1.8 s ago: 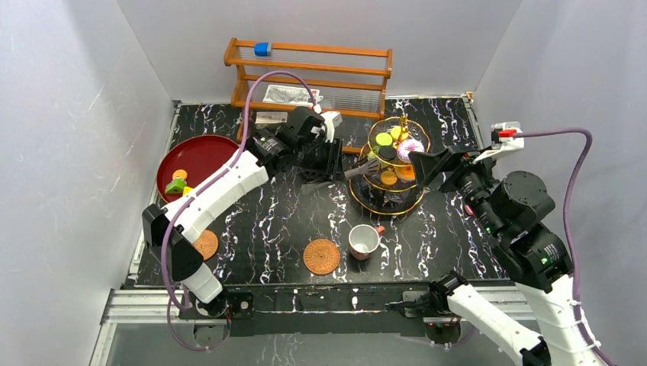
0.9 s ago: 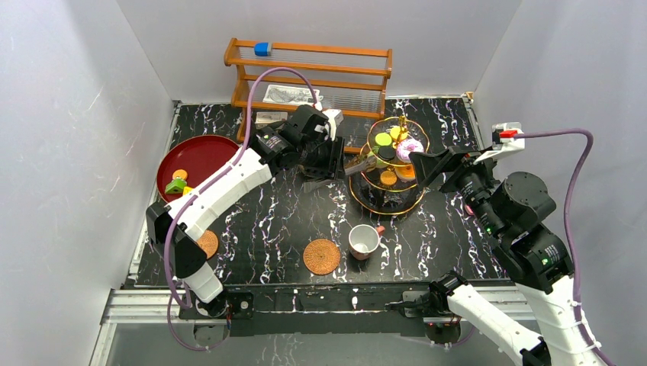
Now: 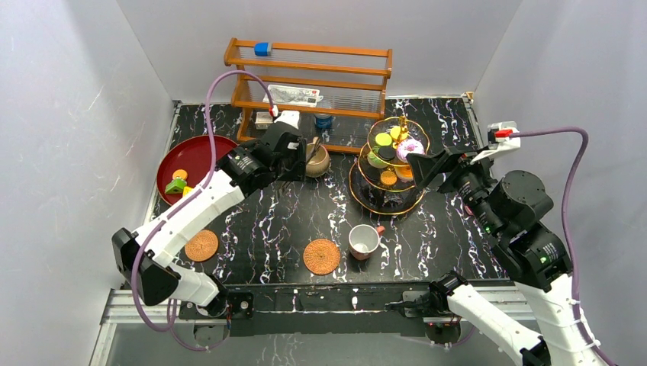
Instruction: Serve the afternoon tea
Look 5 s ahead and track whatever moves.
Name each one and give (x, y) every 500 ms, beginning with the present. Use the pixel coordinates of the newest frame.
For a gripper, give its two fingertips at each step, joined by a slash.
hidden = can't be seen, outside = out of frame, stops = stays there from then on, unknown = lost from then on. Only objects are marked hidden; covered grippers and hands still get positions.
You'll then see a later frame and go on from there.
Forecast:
metal tongs: (302, 164) (249, 178) (214, 189) (214, 196) (215, 196) (216, 196) (215, 188) (215, 183) (220, 185) stops
robot's left gripper: (288, 167)/(301, 169) (228, 169)/(241, 166) (209, 194)/(221, 191) (211, 198)/(221, 196) (207, 196)/(218, 195) (215, 198)/(223, 197) (222, 187)/(230, 186) (213, 179)/(223, 176) (217, 186)/(230, 183) (217, 192)/(231, 189) (220, 190)/(234, 187)
robot's right gripper: (407, 152)/(439, 149) (402, 155)/(433, 151) (393, 155)/(423, 151) stops

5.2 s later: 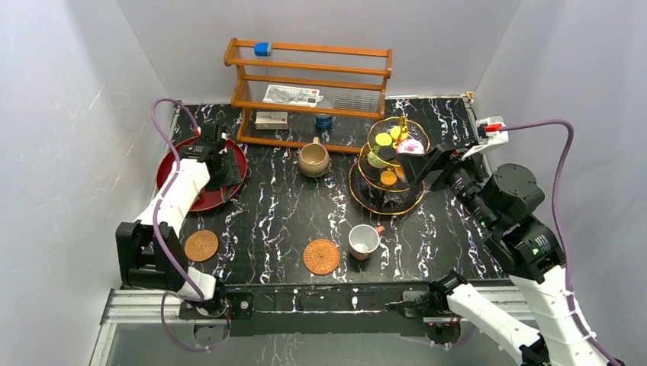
metal tongs: (224, 185) (222, 177) (246, 165) (296, 170) (321, 185) (336, 191) (346, 195) (353, 199) (360, 203) (364, 203) (371, 201)
orange pastry: hidden hidden (259, 144) (312, 150) (338, 170) (352, 179) (361, 185) (367, 189) (374, 193) (379, 193) (388, 194)
robot's left gripper: (220, 188)/(234, 185) (221, 179)/(231, 176) (241, 166)/(250, 164) (292, 172)/(301, 172) (316, 186)/(326, 188) (332, 193)/(341, 195) (339, 198)/(348, 200) (345, 200)/(354, 203) (352, 205)/(360, 208) (357, 203)/(366, 206) (362, 204)/(371, 206)

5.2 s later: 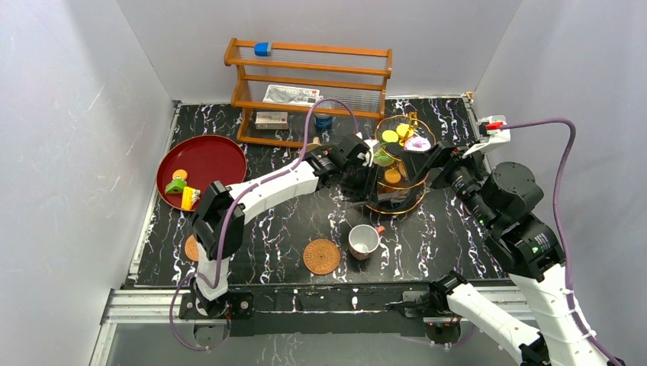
metal tongs: (374, 200) (376, 201) (367, 201) (357, 198) (348, 193) (334, 182) (304, 162) (248, 166) (205, 173) (200, 178) (197, 184)
robot's left gripper: (368, 201)/(376, 203) (367, 202)/(379, 206) (360, 200)/(371, 203) (347, 201)/(358, 205) (340, 201)/(350, 204) (326, 184)/(337, 187) (293, 165)/(304, 166) (240, 159)/(252, 157) (201, 180)/(212, 176) (196, 185)/(209, 181) (186, 189)/(199, 184)
robot's right gripper: (399, 149)/(430, 147) (399, 149)/(430, 147) (398, 149)/(429, 147) (396, 150)/(426, 147) (393, 151)/(423, 149) (394, 153)/(424, 150) (393, 153)/(423, 150) (389, 156)/(418, 153) (388, 160)/(416, 156) stops

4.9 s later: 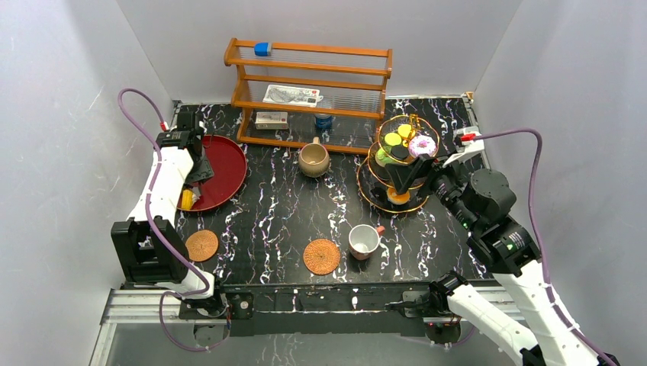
metal tongs: (196, 182) (198, 190) (201, 198) (203, 196) (202, 193) (197, 188) (197, 191) (206, 194) (213, 180) (226, 164) (248, 154)
yellow cake slice: (190, 198) (191, 198) (192, 197) (202, 193) (203, 192) (206, 191) (206, 191) (211, 188) (229, 173) (251, 153) (284, 139)
robot's left gripper: (186, 187)/(200, 183) (188, 198)/(201, 194) (194, 200)/(204, 197) (202, 190)/(211, 187) (196, 196)/(207, 192) (189, 189)/(201, 185) (196, 197)/(207, 193) (206, 195)/(215, 192) (212, 182)/(219, 179) (224, 165)/(230, 163) (242, 153)/(246, 151)
robot's right gripper: (385, 163)/(414, 157) (384, 163)/(412, 157) (385, 163)/(414, 157) (386, 162)/(415, 156) (386, 161)/(415, 154) (385, 161)/(413, 154) (384, 161)/(412, 155) (384, 161)/(412, 155) (387, 160)/(416, 154) (397, 155)/(428, 149) (400, 153)/(431, 150)

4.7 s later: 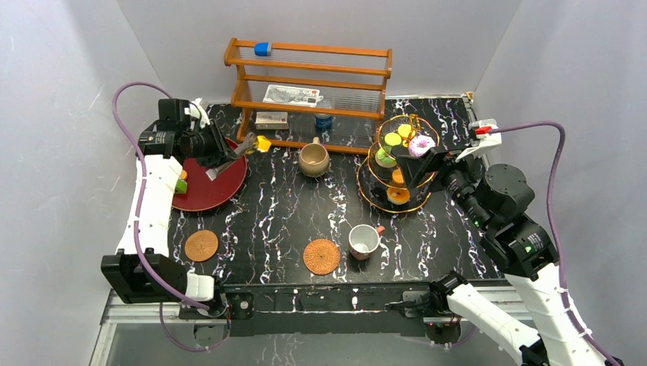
metal tongs: (233, 157) (261, 151) (305, 164) (313, 173) (305, 187) (294, 192) (291, 196) (292, 192) (295, 191) (300, 195) (312, 202)
yellow cake slice: (262, 144) (303, 135) (342, 174) (329, 184) (325, 181) (326, 180) (326, 180) (327, 179) (328, 179) (333, 178) (340, 179)
robot's left gripper: (232, 159)/(237, 157) (256, 151)/(260, 149) (309, 167)/(312, 166) (312, 179)/(317, 178) (298, 190)/(306, 190) (285, 193)/(293, 196) (285, 198)/(290, 202) (283, 193)/(287, 198) (285, 190)/(290, 197) (288, 191)/(294, 200) (303, 195)/(309, 205)

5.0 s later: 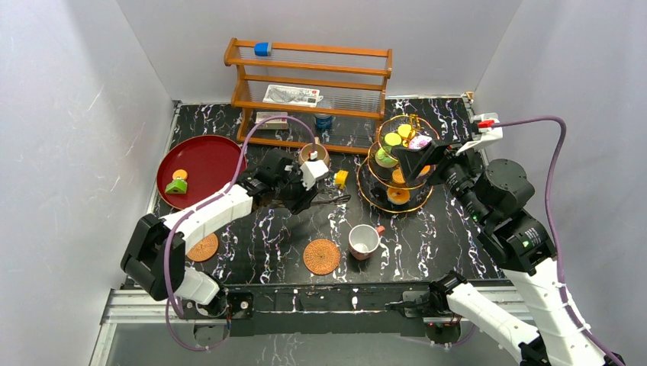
metal tongs: (312, 202) (314, 187) (316, 173) (319, 180) (321, 188) (323, 189) (323, 187) (323, 183) (325, 177) (322, 177) (316, 183)
robot's left gripper: (304, 196)/(309, 205) (303, 189)/(310, 197) (307, 175)/(316, 180) (311, 184)/(321, 189) (313, 185)/(323, 191) (317, 188)/(325, 192) (320, 187)/(327, 191) (321, 184)/(327, 187) (321, 178)/(327, 181) (333, 175)/(339, 177) (313, 184)/(322, 187)

